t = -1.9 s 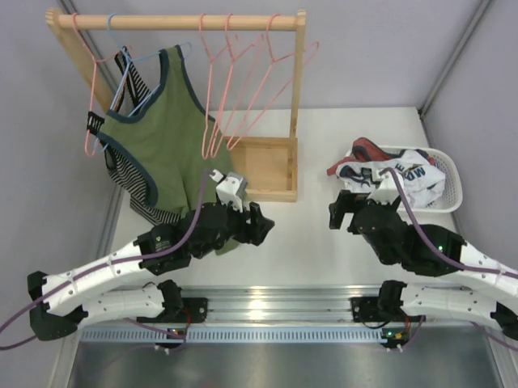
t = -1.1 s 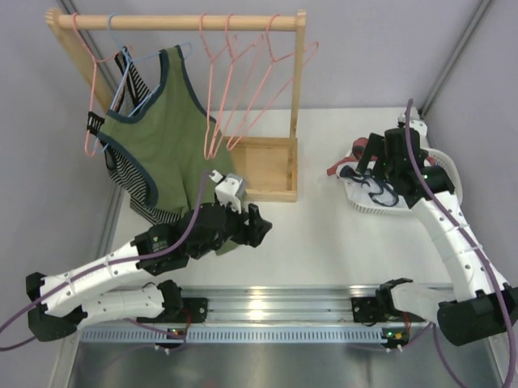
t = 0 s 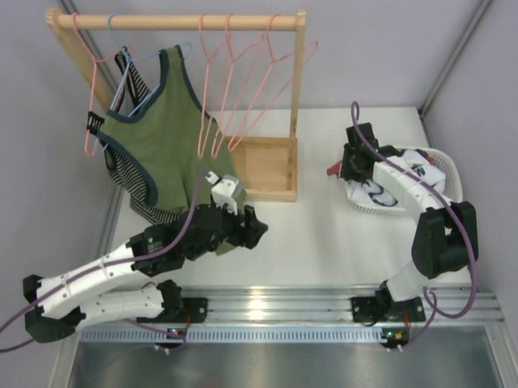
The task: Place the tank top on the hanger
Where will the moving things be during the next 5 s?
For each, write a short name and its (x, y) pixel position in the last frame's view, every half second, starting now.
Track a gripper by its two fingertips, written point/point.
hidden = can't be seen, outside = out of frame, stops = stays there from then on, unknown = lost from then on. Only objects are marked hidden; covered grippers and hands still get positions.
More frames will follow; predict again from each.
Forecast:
white printed tank top: (393, 179) (393, 175) (395, 166) (397, 168) (396, 166) (387, 159) (342, 137) (317, 177) (302, 217) (295, 245) (295, 246)
robot's left gripper: (246, 218)/(266, 226) (246, 218)/(266, 226) (278, 203)/(301, 212) (335, 180)/(358, 189) (359, 171)/(365, 173) (352, 143)/(352, 143) (297, 64)/(297, 64) (273, 64)/(273, 64) (275, 173)/(275, 173) (260, 222)/(260, 222) (253, 246)/(253, 246)
robot's right gripper: (344, 176)/(351, 177) (358, 146)/(359, 146) (378, 112)/(379, 112) (386, 123)/(387, 123) (390, 127)/(391, 128) (400, 109)/(401, 109) (417, 61)/(418, 61) (407, 54)/(407, 54) (346, 154)/(347, 154) (333, 219)/(333, 219) (328, 223)/(336, 226)

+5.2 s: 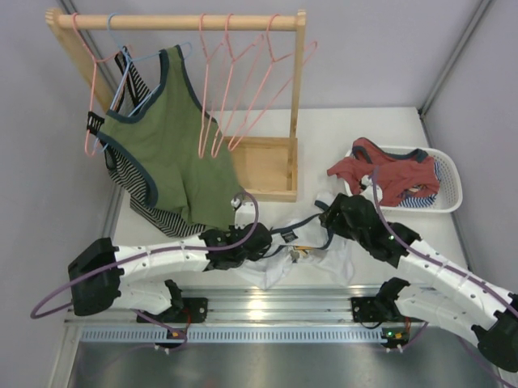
pink wire hanger: (215, 91) (215, 91) (215, 91) (218, 91) (218, 91) (216, 91) (216, 91) (215, 91) (210, 89) (205, 84) (200, 91)
robot's left gripper: (253, 245)/(253, 245) (249, 244)/(255, 244) (254, 236)/(267, 241) (235, 149)/(253, 154) (179, 72)/(201, 69) (179, 63)/(198, 62) (197, 73)/(213, 73) (204, 85)/(217, 86) (206, 87)/(208, 87) (205, 80)/(205, 80) (199, 77)/(199, 77)
robot's right gripper: (321, 216)/(336, 222) (324, 208)/(339, 212) (324, 204)/(336, 206) (324, 205)/(336, 206) (322, 207)/(333, 208) stops

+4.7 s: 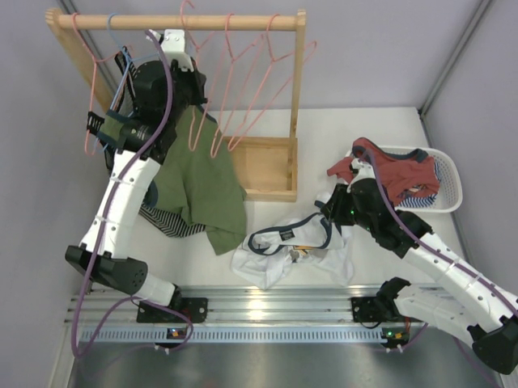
pink wire hanger: (203, 82) (196, 99) (194, 137) (201, 186) (212, 209) (224, 219) (241, 228) (257, 231) (269, 231) (275, 231) (281, 231)
robot's left gripper: (202, 76)/(203, 76) (196, 84)/(196, 84) (190, 136)/(191, 136) (197, 192)/(197, 192) (209, 214)/(209, 214) (218, 223)/(219, 223) (232, 227)/(232, 227) (252, 233)/(252, 233) (265, 233)/(265, 233) (270, 235)/(270, 235) (276, 234)/(276, 234)
robot's right gripper: (323, 208)/(331, 209) (323, 209)/(330, 209) (324, 209)/(332, 209) (327, 208)/(335, 208) (327, 209)/(335, 209) (330, 216)/(338, 216) (328, 220)/(335, 220) (331, 220)/(332, 220) (336, 213)/(336, 213) stops

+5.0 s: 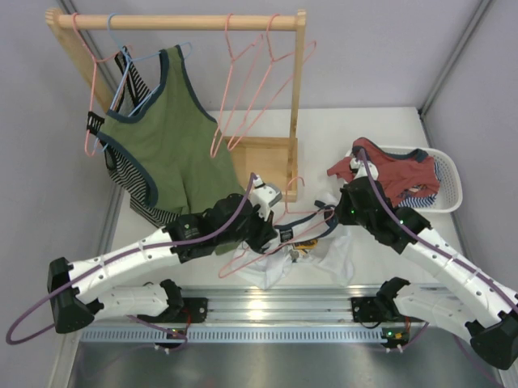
pink wire hanger: (281, 231) (274, 229) (284, 228) (293, 227) (305, 226) (315, 227) (317, 228) (319, 227) (320, 227) stops
robot's left gripper: (276, 234)/(276, 234) (269, 232)/(269, 232) (277, 230)/(277, 230) (288, 232)/(288, 232) (301, 232)/(301, 232) (312, 233)/(312, 234) (314, 236)/(314, 236) (318, 235)/(318, 235) (319, 235)/(319, 235) (305, 219)/(314, 227) (263, 216)/(273, 219)
robot's right gripper: (337, 209)/(337, 209) (339, 210)/(340, 210) (337, 210)/(338, 210) (333, 209)/(333, 209) (328, 211)/(329, 211) (330, 216)/(335, 216) (327, 211)/(337, 209) (318, 208)/(329, 204) (322, 206)/(323, 206) (325, 205)/(326, 205) (328, 204)/(329, 204)

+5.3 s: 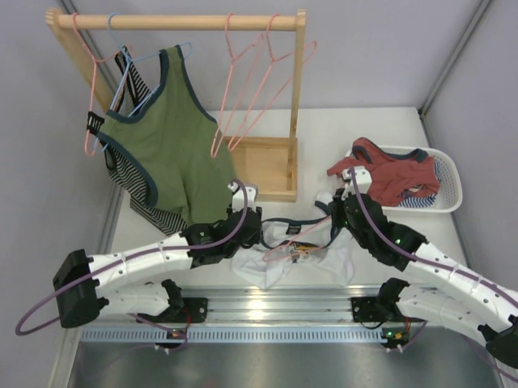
pink wire hanger: (324, 224) (325, 223) (324, 221) (321, 220) (316, 220) (311, 218) (305, 216) stops
robot's left gripper: (249, 224)/(260, 226) (249, 230)/(261, 233) (251, 231)/(262, 234) (254, 228)/(254, 228) (255, 229)/(255, 229) (269, 217)/(269, 217) (282, 211)/(282, 211) (287, 206)/(287, 206) (278, 201)/(289, 205) (261, 204)/(273, 212) (277, 211)/(286, 221)
robot's right gripper: (331, 203)/(332, 203) (333, 203)/(334, 203) (333, 204)/(334, 204) (336, 198)/(337, 198) (341, 190)/(342, 190) (336, 187)/(337, 187) (324, 183)/(325, 183) stops

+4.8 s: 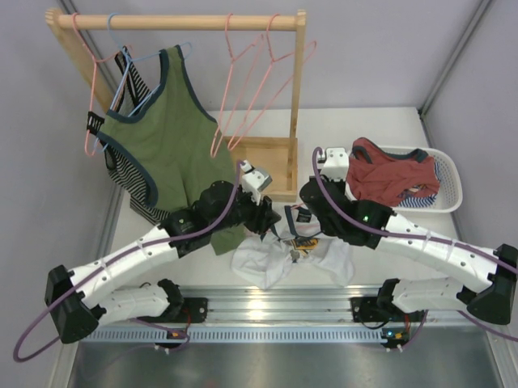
white printed tank top: (295, 240) (295, 240) (295, 241) (295, 240) (295, 240) (296, 241) (296, 239) (294, 231) (283, 222) (260, 212) (248, 202)
pink wire hanger: (307, 214) (307, 213) (306, 214) (305, 213) (304, 212) (303, 213) (287, 212) (259, 211) (225, 197) (189, 179) (183, 156)
robot's left gripper: (270, 208)/(280, 217) (279, 211)/(288, 221) (277, 205)/(288, 216) (280, 206)/(291, 219) (292, 218)/(292, 218) (291, 224)/(292, 224) (278, 226)/(279, 227) (255, 227)/(256, 227) (227, 220)/(227, 220) (190, 199)/(191, 199) (166, 171)/(167, 171)
robot's right gripper: (322, 183)/(323, 183) (322, 183)/(323, 183) (321, 184)/(322, 184) (320, 182)/(321, 182) (319, 181)/(320, 181) (311, 184)/(323, 182) (306, 180)/(338, 177) (313, 171)/(348, 170) stops

